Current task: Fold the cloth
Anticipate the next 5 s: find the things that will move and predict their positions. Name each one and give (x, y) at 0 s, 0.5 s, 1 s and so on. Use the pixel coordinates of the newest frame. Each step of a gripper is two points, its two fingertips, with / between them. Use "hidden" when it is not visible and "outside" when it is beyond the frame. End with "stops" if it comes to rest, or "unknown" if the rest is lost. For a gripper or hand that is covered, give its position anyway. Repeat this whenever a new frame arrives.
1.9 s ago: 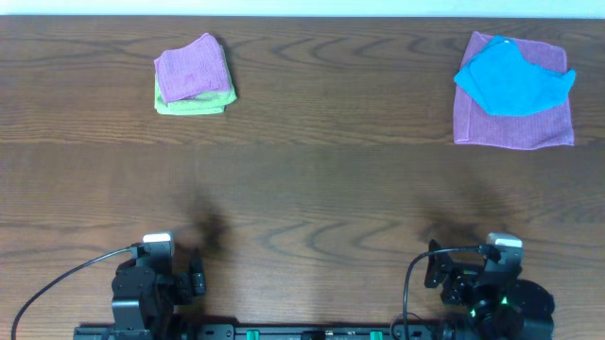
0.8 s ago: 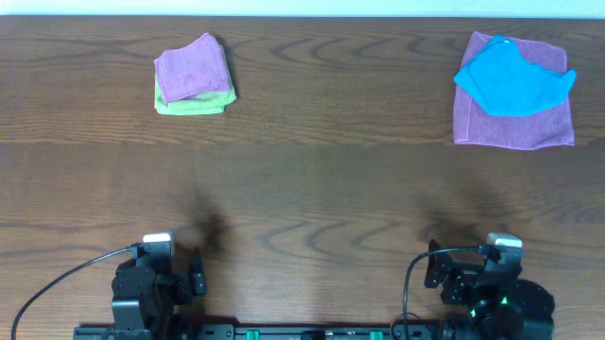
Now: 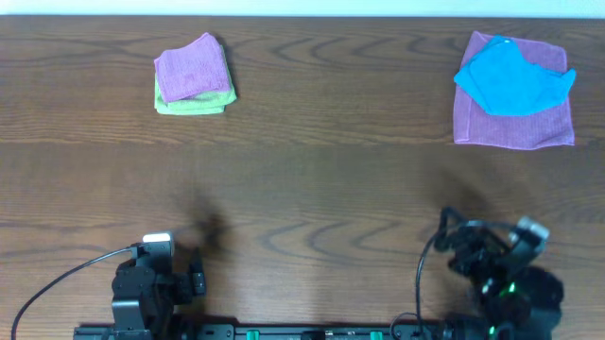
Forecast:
blue cloth: (511, 80) (511, 80) (511, 80) (511, 80) (510, 79) (506, 77) (498, 84) (340, 111) (330, 149) (362, 193) (348, 150)
robot's right gripper: (446, 211)/(478, 231) (489, 106)/(511, 141) (507, 79)/(525, 119) (501, 81)/(515, 117) (506, 97)/(512, 115) (505, 109)/(505, 109) (509, 64)/(509, 64) (343, 94)/(343, 94) (353, 151)/(353, 151) (362, 159)/(362, 159) (333, 118)/(370, 115)

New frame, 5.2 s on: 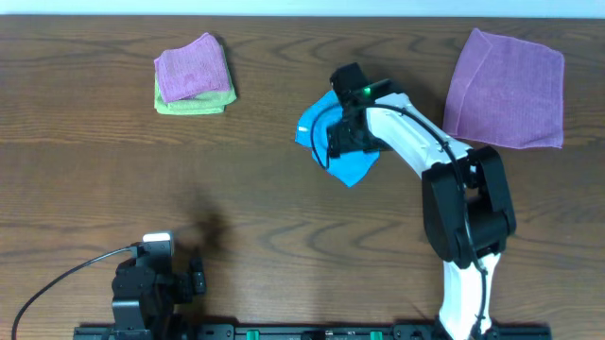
blue cloth: (342, 133) (342, 133) (342, 133) (344, 137) (351, 142) (365, 142) (378, 142) (393, 145) (413, 154) (432, 163) (438, 165)
robot's right gripper: (340, 151)/(381, 146) (320, 171)/(361, 160) (330, 176)/(355, 162) (346, 178)/(346, 178) (376, 202)/(376, 202) (420, 181)/(420, 181) (411, 166)/(411, 166) (458, 186)/(458, 186) (456, 183)/(496, 193) (369, 196)/(408, 183) (380, 192)/(405, 181)

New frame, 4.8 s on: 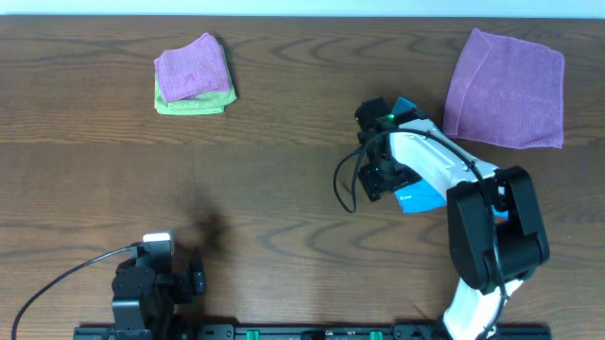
blue cloth: (438, 165) (438, 165) (440, 168) (409, 164) (377, 160) (353, 157) stops
robot's left gripper: (149, 252)/(197, 250) (149, 252)/(197, 250) (149, 252)/(197, 250) (149, 252)/(197, 250) (149, 252)/(197, 250) (149, 252)/(197, 250) (149, 252)/(197, 250) (156, 226)/(203, 225) (171, 190)/(196, 189) (201, 216)/(224, 199) (205, 149)/(248, 138)
robot's right gripper: (375, 196)/(401, 185) (395, 180)/(409, 174) (402, 176)/(402, 176) (352, 113)/(352, 113) (298, 138)/(330, 115) (290, 160)/(328, 133) (322, 152)/(361, 130) (323, 154)/(362, 133) (316, 152)/(358, 140) (312, 157)/(358, 157) (318, 120)/(368, 124)

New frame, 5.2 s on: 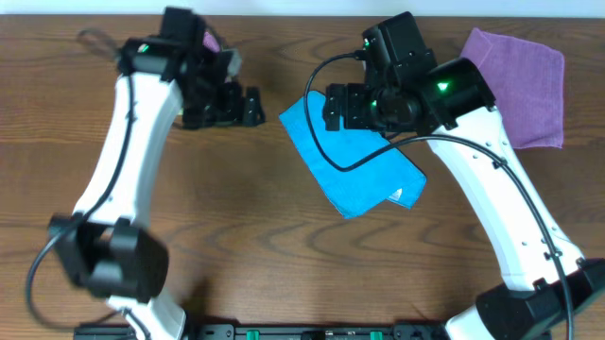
robot's left gripper: (221, 122)/(263, 120) (248, 107)/(282, 115) (277, 113)/(309, 122) (281, 108)/(313, 112) (282, 120)/(313, 123) (288, 125)/(300, 126) (289, 128)/(289, 128) stops
robot's right gripper: (323, 113)/(374, 116) (335, 112)/(386, 109) (336, 112)/(387, 107) (337, 113)/(388, 106) (341, 120)/(392, 114) (341, 121)/(393, 114) (353, 148)/(406, 143) (331, 225)/(375, 210) (336, 230)/(365, 204) (345, 230)/(363, 207) (356, 214)/(356, 214)

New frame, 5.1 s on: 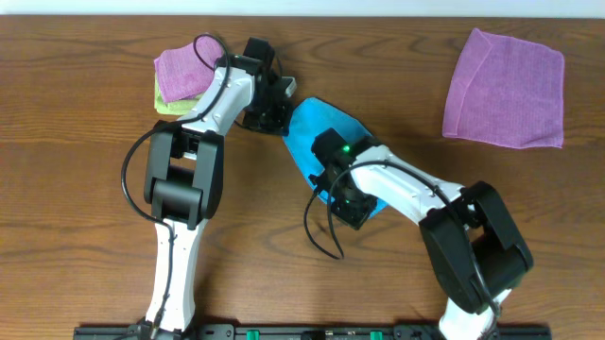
blue cloth: (348, 161) (338, 157) (330, 146) (321, 134) (317, 128) (324, 147) (312, 162) (313, 153) (313, 150) (312, 202) (307, 220)
robot's left gripper: (286, 133)/(287, 133) (276, 140)/(276, 140) (271, 76)/(271, 76) (239, 89)/(240, 89) (254, 93)/(255, 93) (263, 127)/(264, 127) (244, 182)/(245, 182) (252, 155)/(253, 155) (242, 167)/(243, 167) (233, 224)/(251, 227) (231, 222)/(267, 231)
robot's right gripper: (357, 218)/(357, 218) (351, 195)/(351, 195) (338, 103)/(338, 103) (377, 83)/(378, 83) (371, 133)/(371, 133) (376, 136)/(376, 136) (359, 163)/(359, 163) (367, 108)/(367, 108) (376, 142)/(376, 142) (364, 216)/(373, 210) (338, 234)/(381, 205)

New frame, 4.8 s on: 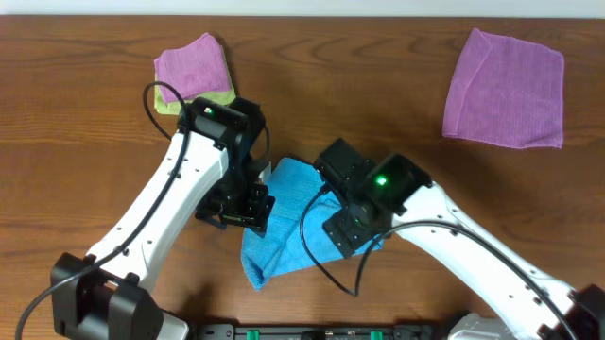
blue cloth: (307, 220) (307, 220) (307, 220) (307, 220) (308, 221) (308, 224) (309, 232) (314, 245) (318, 255) stops
robot's left gripper: (228, 227)/(263, 235) (244, 201)/(281, 211) (265, 180)/(301, 185) (268, 181)/(305, 184) (268, 181)/(305, 184) (262, 179)/(300, 183) (261, 178)/(299, 182) (258, 177)/(298, 181) (257, 177)/(297, 181) (260, 178)/(299, 183) (263, 185)/(294, 189)
robot's right gripper: (340, 242)/(379, 214) (332, 206)/(363, 190) (340, 222)/(356, 209) (335, 223)/(349, 211) (334, 229)/(339, 225) (345, 256)/(345, 256) (340, 286)/(342, 284) (327, 335)/(340, 314) (326, 317)/(347, 289) (353, 232)/(363, 229) (367, 249)/(368, 249)

